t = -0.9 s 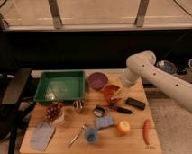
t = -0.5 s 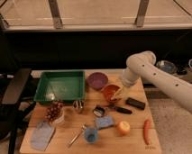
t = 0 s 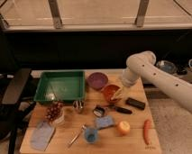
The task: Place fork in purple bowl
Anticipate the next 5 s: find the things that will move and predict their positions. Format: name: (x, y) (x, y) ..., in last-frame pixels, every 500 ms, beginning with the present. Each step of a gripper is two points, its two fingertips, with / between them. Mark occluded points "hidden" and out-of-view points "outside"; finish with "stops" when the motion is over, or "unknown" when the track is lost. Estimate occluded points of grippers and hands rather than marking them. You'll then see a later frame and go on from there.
robot's right gripper: (123, 97)/(117, 82) (123, 97)/(117, 82) (123, 97)/(117, 82) (123, 97)/(117, 82) (115, 98)/(103, 86) (104, 109)/(88, 100) (104, 109)/(87, 101) (92, 114)/(75, 109) (89, 121)/(73, 116) (91, 125)/(76, 120) (90, 127)/(79, 123)

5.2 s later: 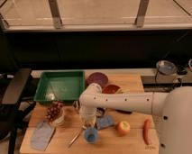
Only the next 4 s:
metal fork: (77, 136) (78, 125) (79, 113) (81, 100) (87, 75) (91, 61) (96, 63) (101, 69) (101, 73)
robot's right gripper: (88, 126)/(82, 124) (85, 124)/(84, 124) (86, 114)/(85, 114) (92, 95)/(90, 94) (97, 65)/(96, 64) (100, 58)/(98, 57) (104, 62)/(103, 61) (113, 70)/(106, 63) (116, 79)/(104, 65)

